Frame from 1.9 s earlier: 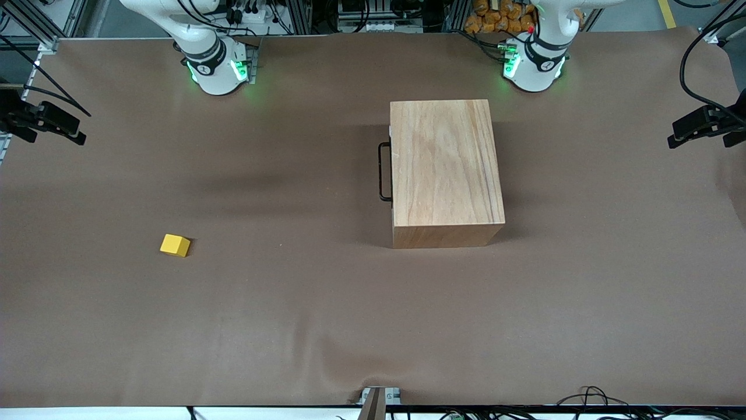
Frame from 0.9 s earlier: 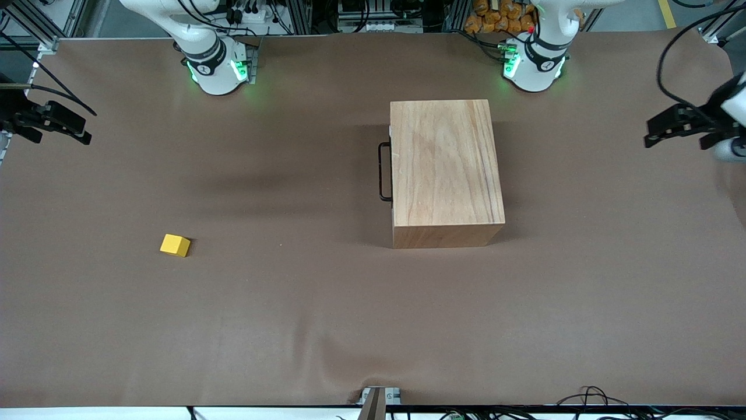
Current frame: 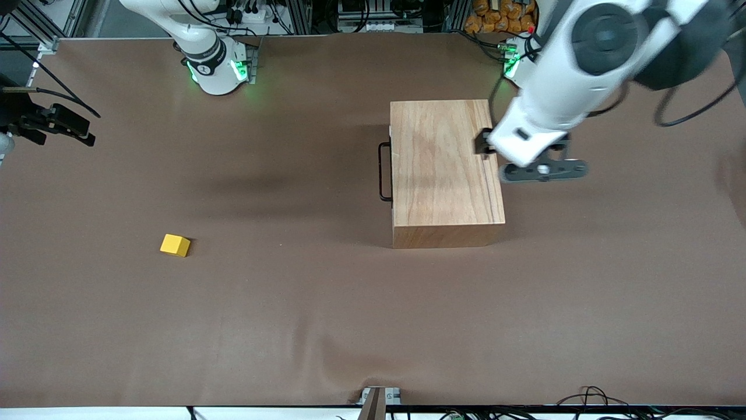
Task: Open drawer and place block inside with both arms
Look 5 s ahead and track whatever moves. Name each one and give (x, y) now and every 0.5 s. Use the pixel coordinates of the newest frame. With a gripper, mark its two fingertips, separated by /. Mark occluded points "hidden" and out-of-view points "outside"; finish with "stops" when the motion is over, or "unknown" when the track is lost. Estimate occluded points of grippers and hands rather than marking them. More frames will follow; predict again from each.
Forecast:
wooden drawer with black handle: (439, 173) (439, 173) (439, 173) (439, 173) (439, 173) (439, 173) (439, 173) (439, 173) (439, 173) (430, 173) (421, 173)
robot's left gripper: (487, 155)/(533, 153) (420, 160)/(462, 156) (368, 157)/(405, 152) (349, 163)/(384, 156) (346, 167)/(379, 164) (347, 168)/(379, 165) (349, 170)/(381, 168) (350, 172)/(382, 169) (350, 172)/(381, 170) (341, 170)/(372, 169) (328, 171)/(360, 170)

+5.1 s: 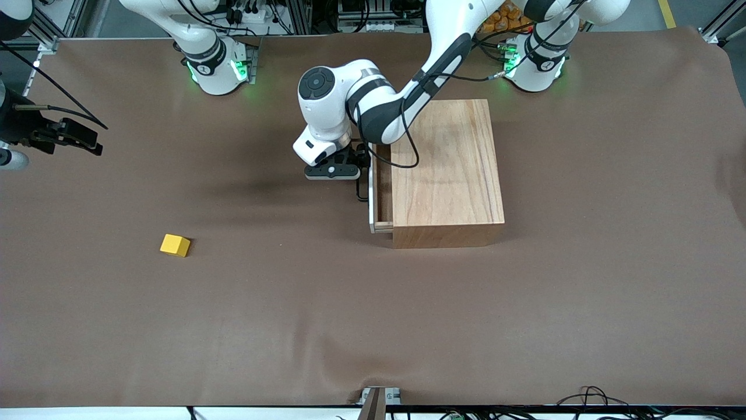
wooden drawer with black handle: (418, 173) (407, 173) (401, 173) (394, 173) (387, 173) (380, 173) stops
robot's left gripper: (326, 171)/(358, 171) (316, 168)/(348, 169) (311, 167)/(343, 168) (299, 161)/(332, 164) (292, 160)/(324, 164) (274, 146)/(306, 153) (277, 148)/(314, 153) (332, 171)/(374, 172) (410, 198)/(454, 196) (492, 207)/(538, 205) (569, 201)/(618, 204)
robot's right gripper: (55, 150)/(99, 151) (57, 151)/(101, 152) (57, 152)/(101, 153) (57, 152)/(101, 153) (57, 152)/(101, 153) (60, 166)/(102, 167) (84, 193)/(122, 195) (110, 220)/(143, 221) (137, 242)/(167, 243) (146, 244)/(175, 247) (156, 241)/(184, 245)

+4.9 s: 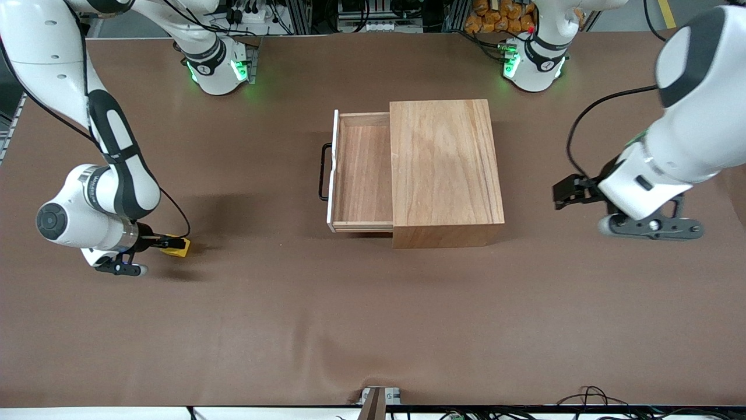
yellow block: (175, 245) (175, 245) (194, 239) (213, 232) (244, 219) (313, 185) (350, 172) (356, 175) (363, 176) stops
robot's left gripper: (559, 205)/(607, 208) (605, 164)/(656, 167) (639, 116)/(691, 117) (659, 113)/(712, 111) (677, 129)/(729, 127) (666, 130)/(717, 129) stops
robot's right gripper: (154, 241)/(182, 245) (169, 244)/(186, 245) (160, 251)/(177, 252) (153, 242)/(173, 240) (245, 219)/(266, 212) (322, 178)/(343, 173) (339, 173)/(359, 169) (345, 176)/(364, 172) (353, 173)/(372, 170) (353, 172)/(380, 169) (335, 179)/(369, 177)

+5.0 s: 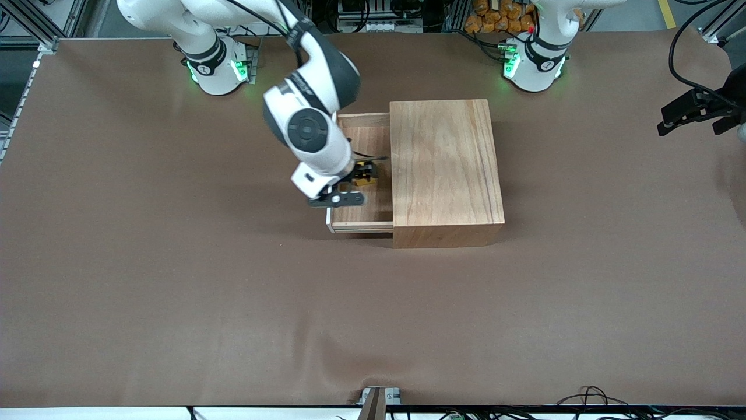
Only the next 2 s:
robot's right gripper: (333, 179)/(367, 177) (274, 183)/(311, 184) (140, 191)/(178, 189) (51, 150)/(95, 148) (51, 147)/(97, 144)

